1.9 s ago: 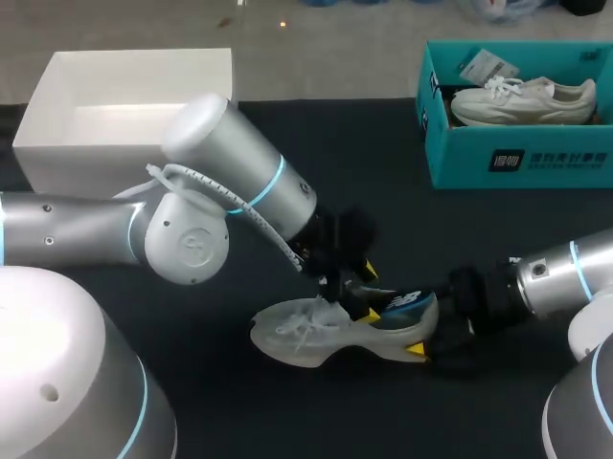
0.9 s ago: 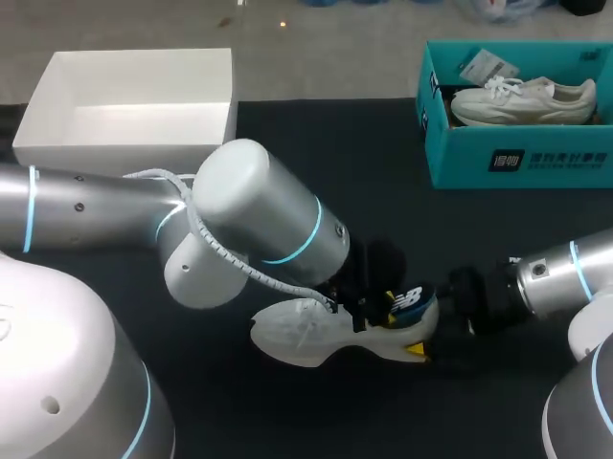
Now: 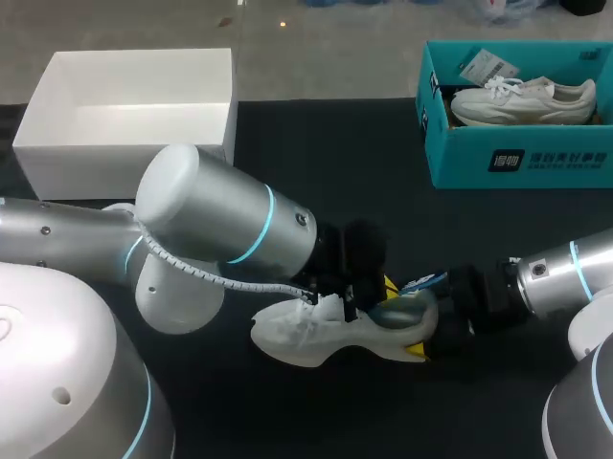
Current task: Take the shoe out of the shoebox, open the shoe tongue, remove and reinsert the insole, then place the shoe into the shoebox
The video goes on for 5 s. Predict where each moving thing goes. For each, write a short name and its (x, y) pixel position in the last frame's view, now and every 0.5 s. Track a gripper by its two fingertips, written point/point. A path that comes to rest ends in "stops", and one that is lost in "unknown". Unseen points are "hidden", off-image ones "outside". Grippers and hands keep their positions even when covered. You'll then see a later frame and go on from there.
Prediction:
blue and black insole: (370, 308) (370, 305) (372, 312) (372, 312) (372, 312) (374, 310) (383, 287) (406, 256) (444, 168) (444, 162) (444, 161)
robot's left gripper: (393, 296)/(394, 297) (391, 292)/(391, 293) (393, 295)/(393, 304) (396, 295)/(397, 316) (392, 303)/(395, 326) (397, 308)/(398, 310) (391, 276)/(391, 278) (414, 237)/(415, 239) (448, 157)/(449, 159) (450, 148)/(451, 150) (447, 149)/(448, 151)

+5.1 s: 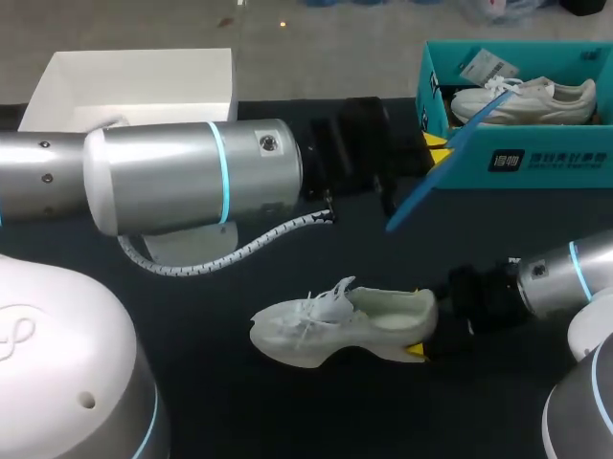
blue and black insole: (443, 162) (437, 166) (418, 168) (416, 172) (426, 175) (433, 176) (425, 165) (413, 160) (421, 161) (411, 162) (412, 161)
robot's left gripper: (447, 149)/(448, 151) (437, 146)/(438, 147) (419, 149)/(420, 151) (415, 157)/(416, 158) (425, 157)/(427, 158) (439, 135)/(441, 135) (429, 124)/(431, 124) (423, 117)/(424, 117) (424, 119)/(424, 118) (416, 122)/(414, 122) (418, 121)/(417, 120)

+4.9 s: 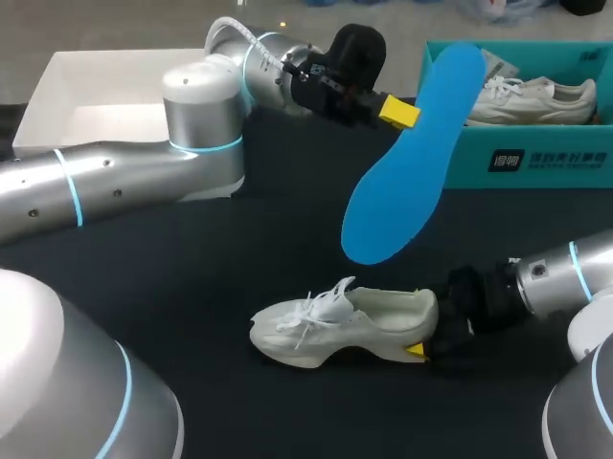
blue and black insole: (413, 161) (410, 164) (399, 172) (404, 177) (405, 177) (404, 179) (392, 185) (383, 192) (383, 194) (371, 196) (371, 196)
robot's left gripper: (418, 121)/(416, 120) (417, 125)/(416, 125) (402, 132)/(402, 131) (407, 133)/(407, 133) (399, 133)/(398, 134) (393, 144)/(393, 145) (385, 147)/(384, 148) (368, 154)/(367, 154) (366, 158)/(366, 158) (355, 159)/(354, 159) (354, 159)/(354, 159)

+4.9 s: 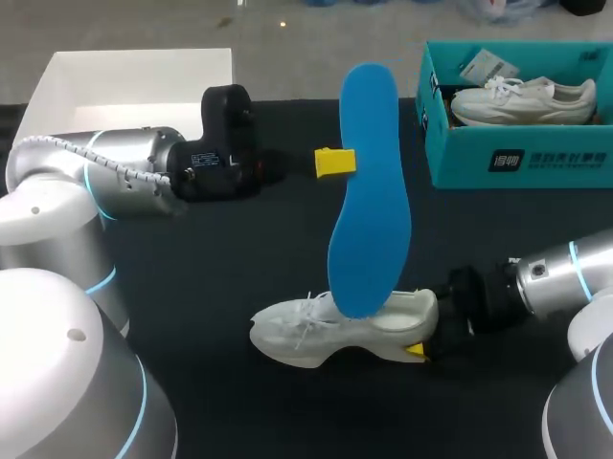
robot's right gripper: (407, 351)/(405, 312) (411, 347)/(411, 301) (426, 336)/(424, 288) (429, 327)/(432, 280) (423, 326)/(426, 280) (425, 325)/(424, 279) (431, 327)/(429, 280) stops

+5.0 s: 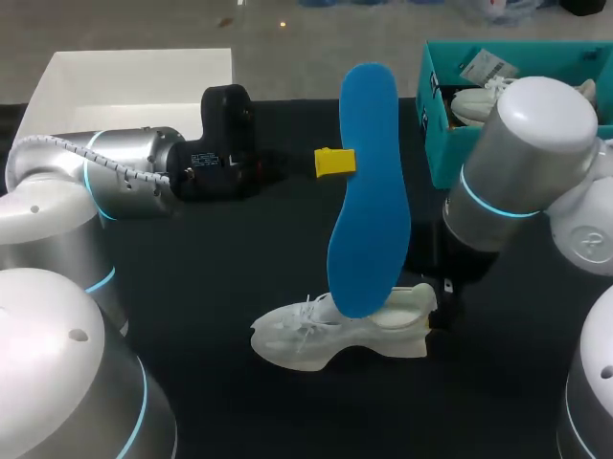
white sneaker: (346, 327) (346, 327) (346, 327) (346, 327) (347, 328) (350, 328) (352, 322) (354, 310) (363, 295) (366, 295) (360, 294)
robot's right gripper: (431, 327)/(429, 280) (422, 321)/(419, 273) (388, 313)/(384, 264) (373, 308)/(368, 274) (368, 310)/(367, 308) (371, 310)/(370, 308) (375, 299)/(376, 297) (382, 295)/(383, 293) (386, 286)/(388, 285) (385, 302)/(387, 302) (374, 302)/(376, 302)

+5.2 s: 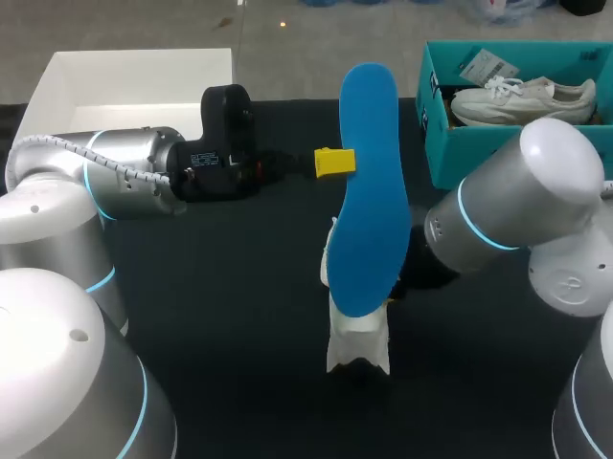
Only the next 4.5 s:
white sneaker: (356, 294) (358, 303) stops
blue and black insole: (371, 196) (371, 196) (371, 196) (371, 196) (371, 196) (371, 196) (361, 179) (354, 165) (362, 156) (368, 154)
robot's left gripper: (354, 159)/(354, 159) (354, 159)/(354, 159) (354, 159)/(354, 159) (354, 159)/(354, 159) (354, 159)/(354, 159) (354, 159)/(354, 159) (338, 148)/(338, 149) (339, 149)/(338, 151) (340, 149)/(339, 151) (351, 144)/(350, 146)
robot's right gripper: (374, 301)/(376, 301) (362, 305)/(382, 308) (373, 286)/(417, 296) (376, 270)/(418, 286) (421, 221)/(443, 248) (451, 181)/(455, 218) (439, 168)/(442, 207) stops

